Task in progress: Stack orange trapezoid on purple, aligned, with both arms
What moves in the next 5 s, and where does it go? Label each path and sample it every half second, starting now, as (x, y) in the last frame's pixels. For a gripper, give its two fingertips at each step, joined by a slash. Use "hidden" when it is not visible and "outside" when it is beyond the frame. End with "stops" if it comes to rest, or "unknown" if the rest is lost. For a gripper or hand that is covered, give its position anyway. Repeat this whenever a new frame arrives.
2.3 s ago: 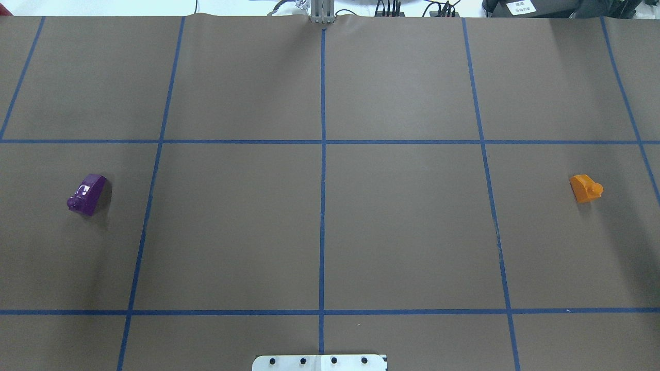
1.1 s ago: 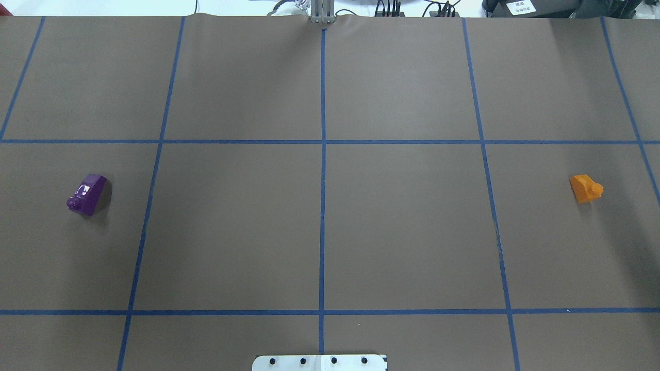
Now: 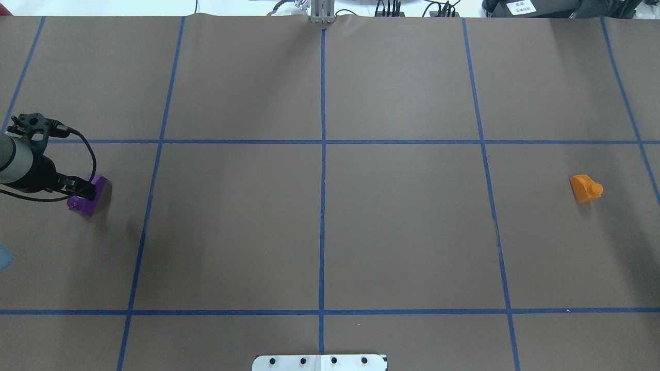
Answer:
purple trapezoid block: (88, 194) (88, 194) (90, 195) (106, 192) (173, 161) (233, 160) (293, 159) (324, 159) (326, 161) stops
robot's left gripper: (55, 188)/(93, 196) (63, 198)/(99, 206) (69, 202)/(97, 208) (90, 208)/(103, 210) (164, 173)/(178, 176) (259, 162)/(272, 167) (306, 161)/(318, 166) (317, 165)/(329, 172) (312, 154)/(342, 171) (293, 119)/(328, 134) (281, 105)/(319, 119)
robot's right gripper: outside outside outside outside outside outside outside outside outside (635, 148)/outside (597, 178)/(635, 175)

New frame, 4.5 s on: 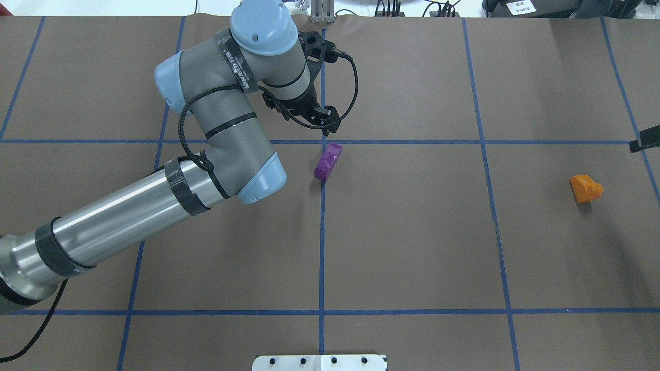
orange trapezoid block: (586, 188) (586, 188) (586, 188) (586, 188) (586, 188) (584, 188) (567, 161) (494, 150) (406, 143) (318, 135) (318, 142)
robot's left gripper: (292, 118)/(327, 133) (281, 105)/(319, 119) (278, 105)/(316, 120) (274, 108)/(312, 122) (273, 110)/(311, 125) (274, 110)/(311, 125) (253, 107)/(291, 121) (163, 89)/(200, 106) (24, 86)/(59, 107) outside outside
robot's right gripper: (634, 149)/outside (597, 178)/(634, 175) (580, 194)/(616, 190) (566, 191)/(600, 186) (567, 194)/(597, 190) (573, 194)/(588, 193) (559, 172)/(572, 172) (469, 129)/(484, 133) (357, 121)/(371, 128) (308, 138)/(320, 146) (308, 143)/(319, 152)

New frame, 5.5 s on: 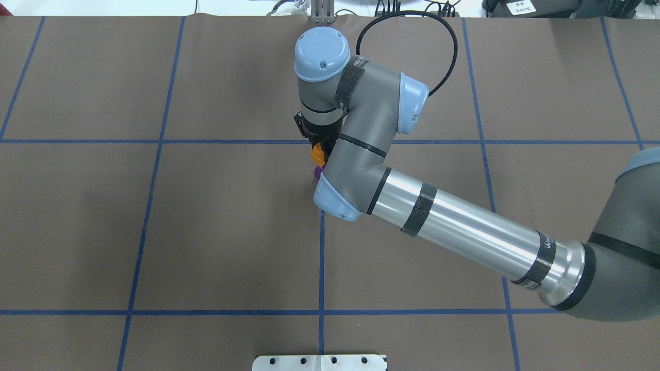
robot's right gripper: (316, 151)/(326, 160) (316, 154)/(326, 163) (318, 156)/(328, 165) (319, 158)/(329, 167) (319, 160)/(330, 168) (320, 160)/(331, 168) (320, 160)/(331, 167) (321, 160)/(332, 168) (322, 162)/(333, 169) (321, 163)/(334, 171) (311, 142)/(342, 163)

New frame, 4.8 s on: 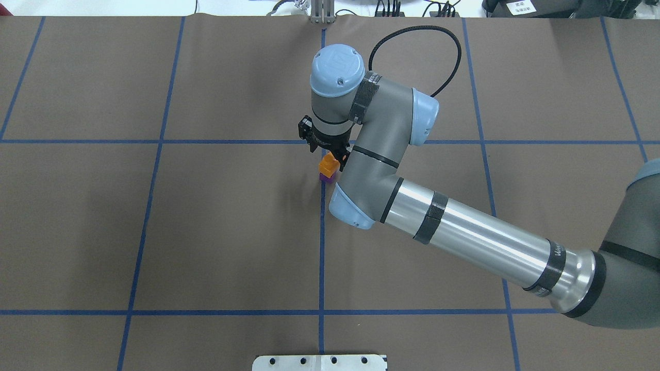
robot's right gripper: (314, 152)/(340, 168) (316, 117)/(348, 140) (411, 88)/(451, 105) (581, 104)/(624, 106) (656, 131)/outside outside outside outside stops

